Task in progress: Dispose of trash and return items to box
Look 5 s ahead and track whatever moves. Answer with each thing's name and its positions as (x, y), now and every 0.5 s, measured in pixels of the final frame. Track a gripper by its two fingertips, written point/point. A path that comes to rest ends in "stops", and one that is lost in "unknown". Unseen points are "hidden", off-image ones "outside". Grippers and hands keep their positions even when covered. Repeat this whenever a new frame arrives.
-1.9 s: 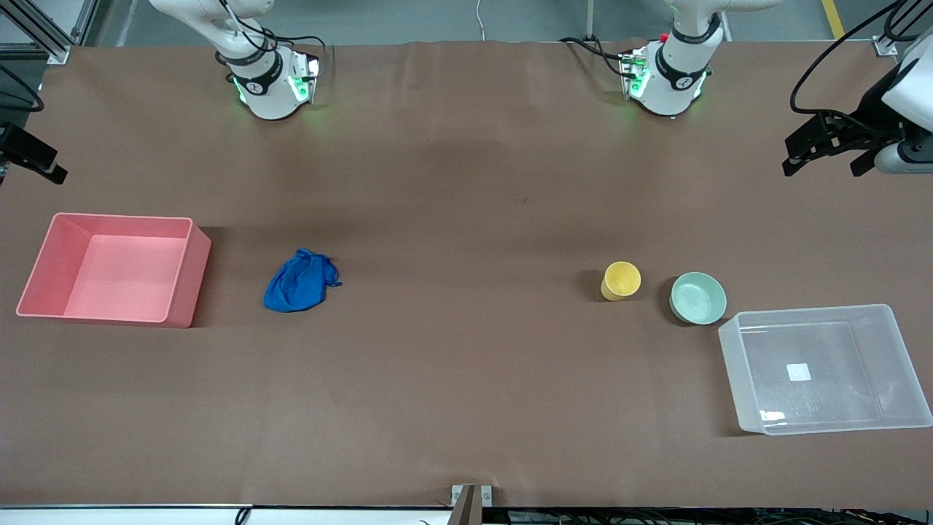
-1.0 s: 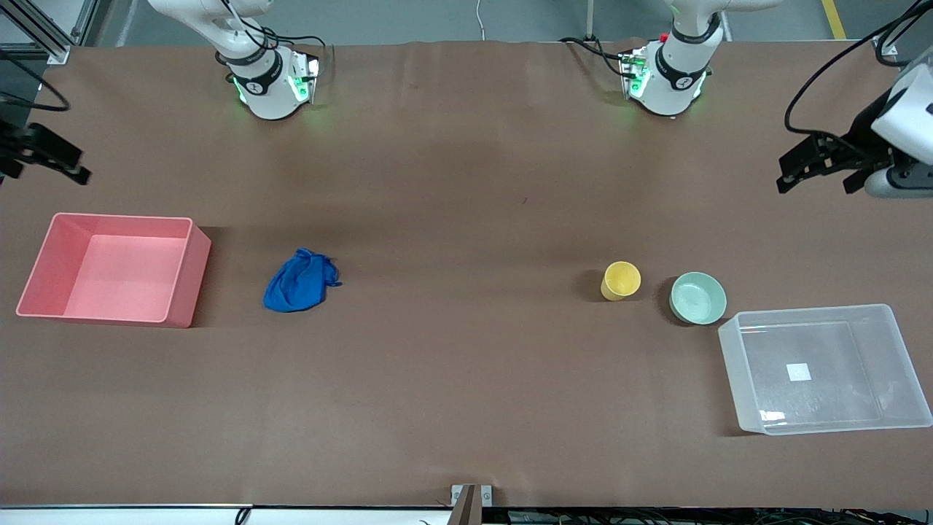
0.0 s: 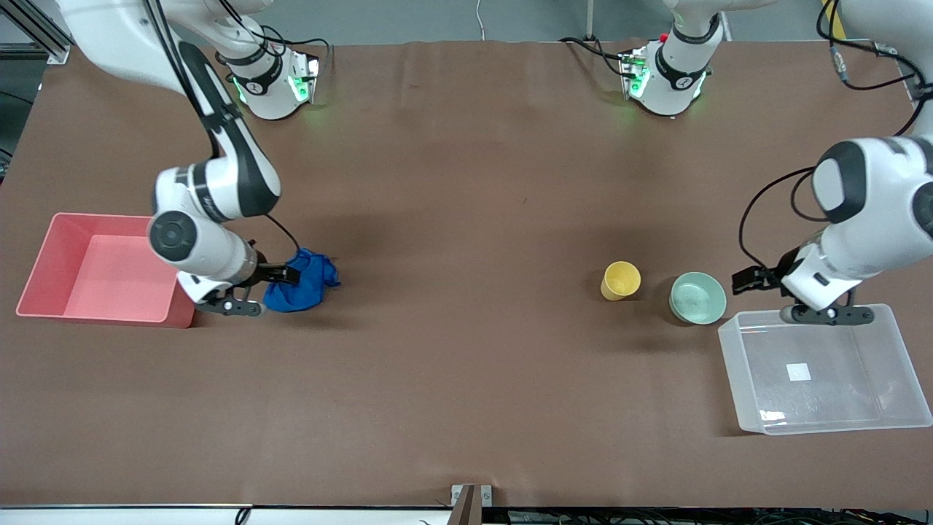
blue cloth: (300, 281) (300, 281) (290, 278) (237, 260) (136, 261) (122, 267) (137, 280) stops
mint green bowl: (698, 298) (698, 298) (698, 298) (696, 300) (718, 294) (776, 311) (820, 351) (822, 374) (808, 379) stops
robot's left gripper: (736, 291)/(780, 293) (715, 302)/(754, 301) (701, 303)/(735, 303) (707, 304)/(719, 304) (736, 299)/(737, 299) (796, 310)/(798, 310) (846, 362)/(848, 362) (846, 380)/(847, 380) (832, 383)/(841, 384) (832, 372)/(870, 377) (817, 327)/(862, 337)
robot's right gripper: (253, 276)/(292, 280) (278, 281)/(310, 285) (286, 281)/(292, 282) (238, 263)/(244, 264) (105, 255)/(112, 255) (99, 268)/(106, 267) (100, 269)/(133, 264) (53, 257)/(102, 259) outside/(45, 216) outside/(36, 195) outside/(38, 195)

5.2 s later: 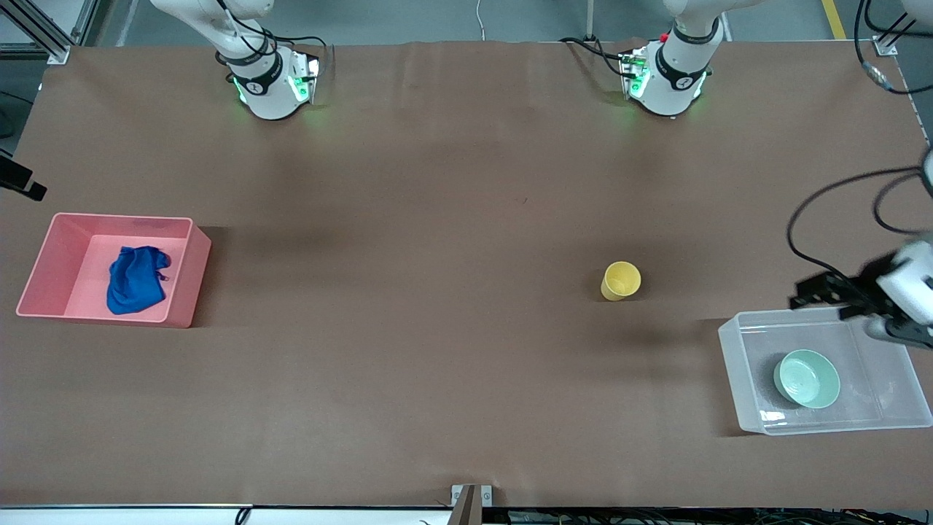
yellow cup: (621, 281) (621, 281) (621, 281) (621, 281) (621, 281) (625, 283) (663, 310) (753, 352) (810, 366) (819, 371) (814, 375)
robot's left gripper: (787, 302)/(832, 311) (677, 268)/(717, 272) (642, 277)/(677, 282) (622, 282)/(655, 288) (624, 283)/(645, 287) (633, 286)/(635, 286) (673, 314)/(675, 314) (779, 366)/(780, 367) (827, 374)/(829, 374) (832, 376)/(835, 377) (831, 381)/(871, 389)

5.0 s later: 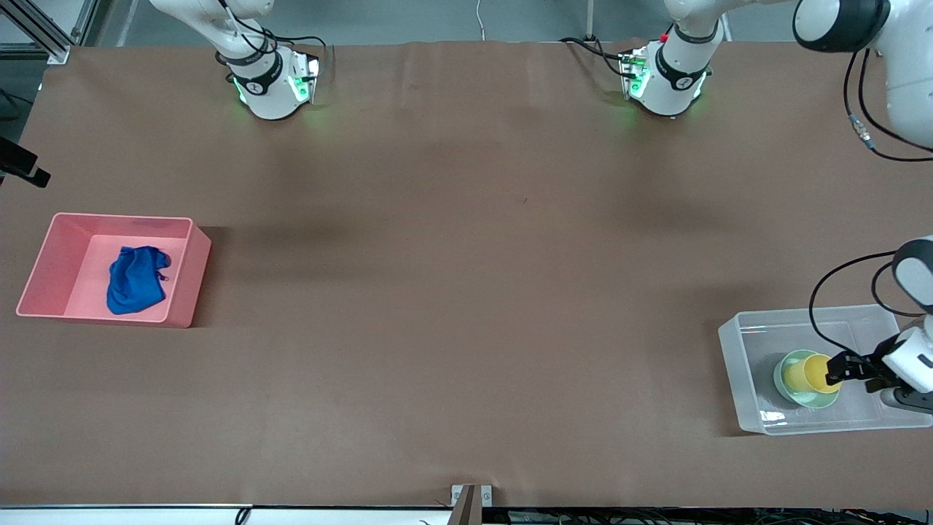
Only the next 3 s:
robot's left gripper: (831, 382)/(868, 389) (820, 325)/(877, 337) (817, 238)/(885, 253) (830, 183)/(899, 192) (818, 182)/(884, 187) (803, 184)/(868, 186) (807, 185)/(871, 186)

